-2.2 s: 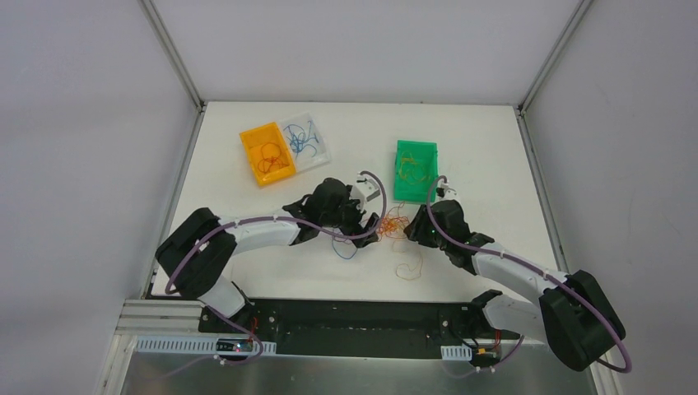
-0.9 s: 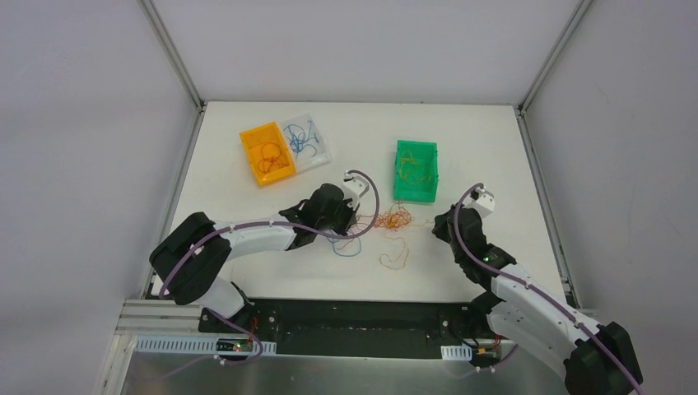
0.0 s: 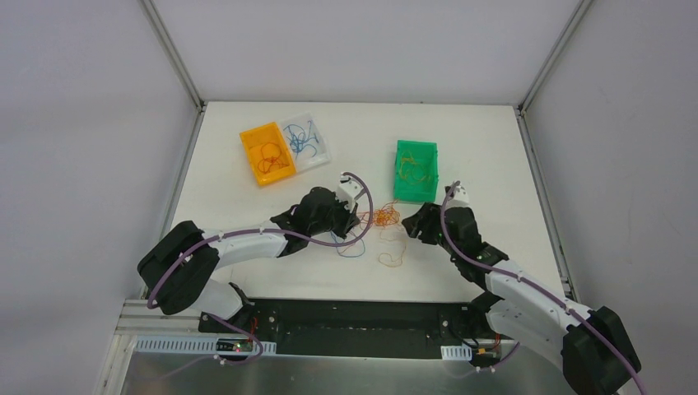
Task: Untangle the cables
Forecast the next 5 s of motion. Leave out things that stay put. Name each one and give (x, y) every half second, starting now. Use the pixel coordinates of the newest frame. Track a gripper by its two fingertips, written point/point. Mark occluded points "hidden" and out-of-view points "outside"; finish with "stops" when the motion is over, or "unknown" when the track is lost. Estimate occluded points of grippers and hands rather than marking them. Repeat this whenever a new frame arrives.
blue cable: (347, 239) (347, 239) (346, 240) (346, 240) (337, 233) (326, 224) (310, 220) hidden (311, 226) hidden (310, 224)
red-orange cable: (358, 227) (358, 227) (358, 227) (358, 227) (348, 220) (336, 210) (324, 206) (323, 205) (324, 222) (333, 221) (326, 222)
orange cable: (385, 217) (384, 217) (383, 217) (383, 217) (373, 213) (361, 208) (359, 210) (361, 205) (352, 218) stops
yellow cable: (390, 235) (390, 235) (390, 235) (389, 235) (394, 226) (400, 214) (412, 214) (423, 209) (389, 231) (383, 248) (382, 254)
robot's left gripper: (359, 219)/(360, 219) (360, 220)/(360, 220) (357, 220)/(357, 221) (356, 220)/(357, 221) (353, 218)/(354, 219) (325, 202)/(326, 202) (296, 194)/(296, 194) (286, 195)/(287, 195) (291, 196)/(305, 198) (314, 201)/(337, 212) (324, 203)/(343, 214)
robot's right gripper: (403, 220)/(418, 223) (389, 228)/(403, 228) (390, 228)/(416, 231) (393, 242)/(414, 244) (398, 245)/(402, 245) (434, 219)/(434, 219) (483, 216)/(483, 216) (508, 209)/(508, 209) (458, 211)/(469, 215) (414, 219)/(440, 223) (378, 222)/(395, 220)

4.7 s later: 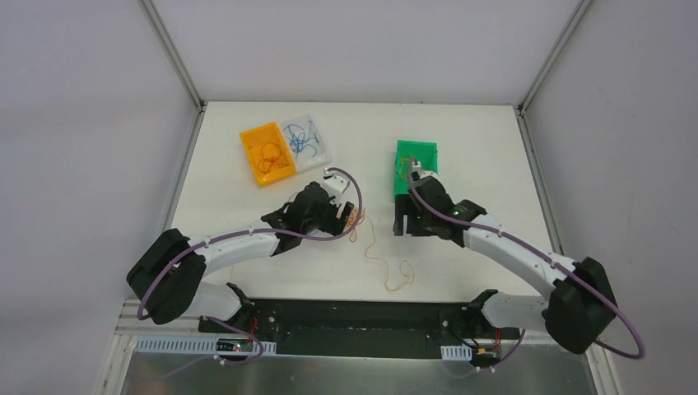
blue cable: hidden (309, 224) (305, 226) (305, 226) (308, 228) (308, 229) (304, 227) (310, 225) (335, 218) (344, 220) (342, 215)
red-orange cable: (336, 220) (321, 223) (314, 225) (314, 223) (319, 221) (314, 221) (304, 217) (313, 207) (336, 191) (340, 186) (340, 173)
orange cable: (352, 220) (350, 220) (348, 220) (352, 216) (368, 211) (410, 210) (422, 219) (383, 225) stops
yellow cable: (382, 254) (382, 254) (382, 254) (381, 252) (389, 245) (410, 236) (417, 241) (397, 252) stops
robot's left gripper: (325, 206)/(346, 219) (316, 200)/(334, 208) (316, 206)/(337, 214) (322, 214)/(341, 222) (334, 215)/(334, 216) (304, 208)/(304, 208) (305, 205)/(305, 205) (319, 182)/(319, 182) (340, 157)/(340, 157) (345, 143)/(345, 143) (333, 136)/(334, 137)
robot's right gripper: (395, 228)/(419, 227) (370, 221)/(384, 218) (369, 221)/(374, 220) (375, 218)/(375, 218) (386, 211)/(386, 211) (466, 207)/(466, 207) (446, 209)/(446, 209) (409, 196)/(427, 201) (366, 216)/(388, 211) (338, 225)/(359, 215) (337, 223)/(337, 223)

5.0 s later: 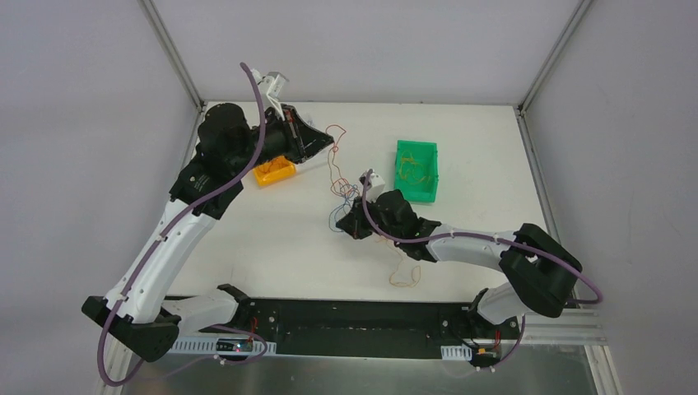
blue cable: (342, 215) (354, 213) (370, 217) (405, 219) (444, 234) (436, 225) (395, 192) (341, 151) (318, 139) (306, 142) (305, 142)
red-orange cable: (340, 172) (314, 183) (322, 189) (302, 217) (246, 242) (250, 221) (260, 209) (261, 208) (260, 211) (260, 213) (266, 214)
robot's left gripper: (332, 136)/(333, 136) (239, 122)/(239, 122) (226, 141)/(226, 141) (216, 190)/(217, 190) (194, 205)/(195, 204) (234, 187)/(234, 186) (249, 172)/(250, 172) (247, 182)/(247, 182) (247, 185)/(247, 185) (247, 186)/(247, 185) (259, 183)/(260, 183)
robot's right gripper: (337, 223)/(337, 223) (392, 224)/(392, 224) (439, 214)/(439, 214) (484, 217)/(484, 217) (502, 224)/(502, 224) (471, 191)/(471, 191) (424, 137)/(424, 137) (355, 95)/(355, 95) (309, 90)/(309, 90) (303, 128)/(312, 131) (322, 137)/(340, 140)

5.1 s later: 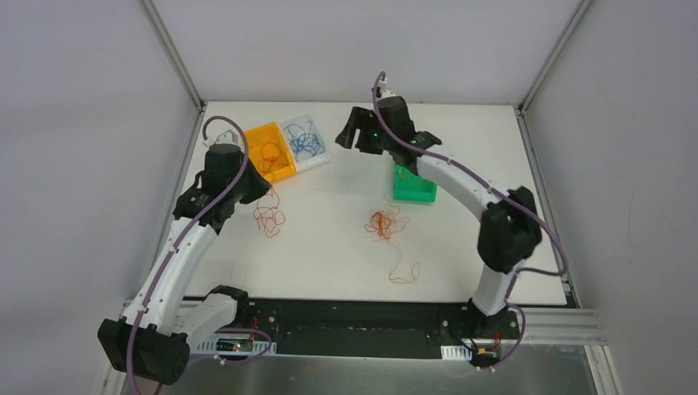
red-orange cable: (268, 213) (294, 218) (294, 221) (294, 222) (296, 220) (288, 197) (265, 158) (269, 148) (263, 156) (265, 161) (266, 164)
robot's left gripper: (269, 184)/(269, 184) (250, 207)/(283, 196) (258, 222)/(290, 216) (278, 227)/(305, 218) (289, 221)/(295, 220) (275, 192)/(276, 192) (244, 140)/(245, 140) (259, 127)/(260, 127) (251, 154)/(251, 153) (262, 146)/(263, 146) (261, 163)/(261, 163)
robot's right gripper: (337, 140)/(356, 143) (370, 189)/(390, 191) (369, 194)/(389, 195) stops

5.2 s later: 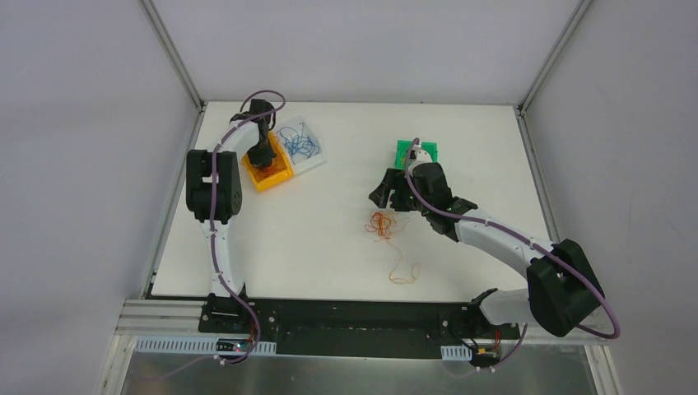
robot's left gripper: (265, 170)/(265, 170) (258, 178)/(268, 176) (249, 157)/(267, 152) (259, 150)/(278, 144) (271, 151)/(272, 151) (257, 158)/(257, 158) (258, 169)/(269, 166) (235, 169)/(261, 158) (225, 209)/(240, 190) (239, 194)/(244, 182) (242, 187)/(245, 179)

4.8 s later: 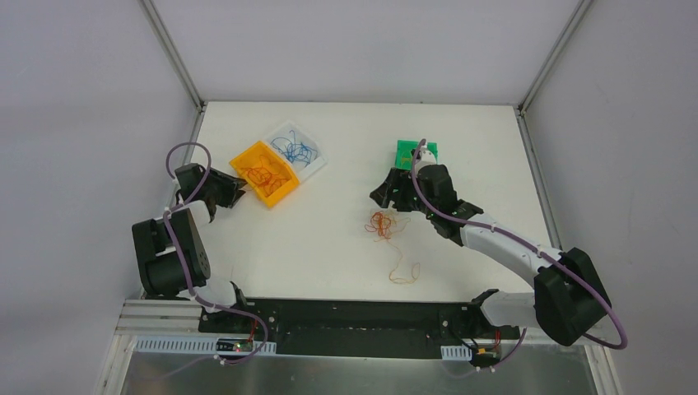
robot's left gripper: (242, 189)/(246, 180) (242, 187)/(245, 180) (242, 183)/(242, 183) (236, 166)/(237, 166) (256, 164)/(257, 164) (249, 168)/(267, 157) (264, 166)/(292, 153) (327, 198)/(351, 199) (333, 192)/(361, 199) (352, 203)/(376, 214) (368, 213)/(387, 224)
robot's right gripper: (372, 194)/(390, 195) (372, 194)/(390, 195) (372, 195)/(390, 197) (372, 195)/(390, 197) (372, 194)/(390, 196) (372, 194)/(391, 196) (377, 190)/(396, 193) (395, 191)/(415, 196) (405, 210)/(425, 216) (408, 208)/(428, 214) (405, 208)/(423, 212)

